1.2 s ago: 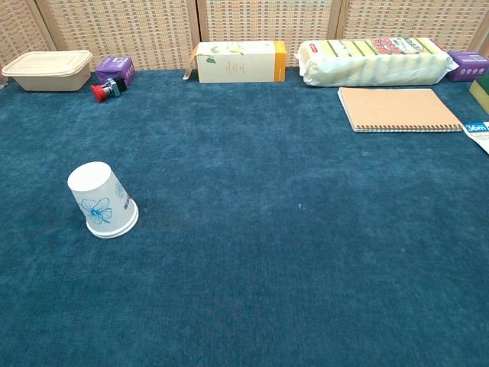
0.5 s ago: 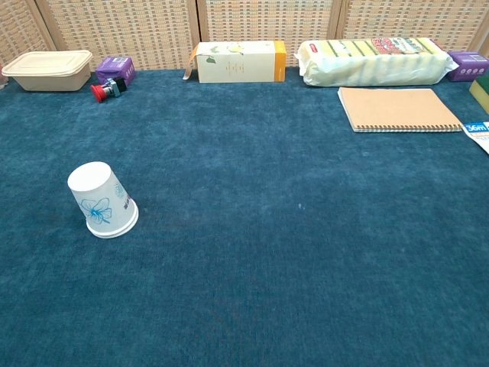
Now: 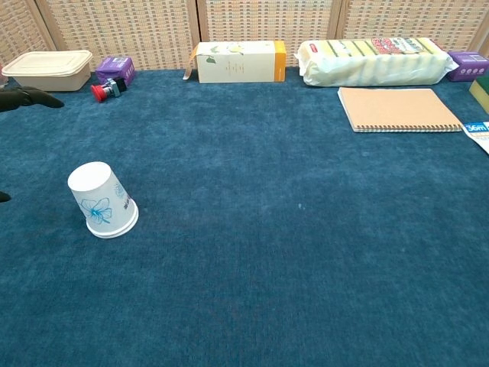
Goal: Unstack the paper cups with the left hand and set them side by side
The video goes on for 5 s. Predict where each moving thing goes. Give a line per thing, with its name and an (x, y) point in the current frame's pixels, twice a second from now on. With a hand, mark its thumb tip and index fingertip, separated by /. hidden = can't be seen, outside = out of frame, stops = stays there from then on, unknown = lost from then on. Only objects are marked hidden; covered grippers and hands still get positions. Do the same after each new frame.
white paper cup with blue flower: (103, 200) (103, 200) (103, 200) (94, 180) (77, 148) (22, 124) (45, 182) (76, 190) (76, 195) (79, 199) (79, 199)
white paper cup with green flower: (105, 203) (105, 203) (105, 203) (104, 194) (111, 200) (111, 200) (111, 200) (126, 203) stops
left robot hand: (10, 198)/(63, 106) (73, 196)/(114, 141) (81, 198)/(109, 164) (70, 178)/(99, 144) (47, 144)/(79, 108) (0, 117)/(10, 80) (21, 179)/(47, 146) (56, 187)/(82, 154) (54, 193)/(81, 149) (41, 200)/(83, 112) outside

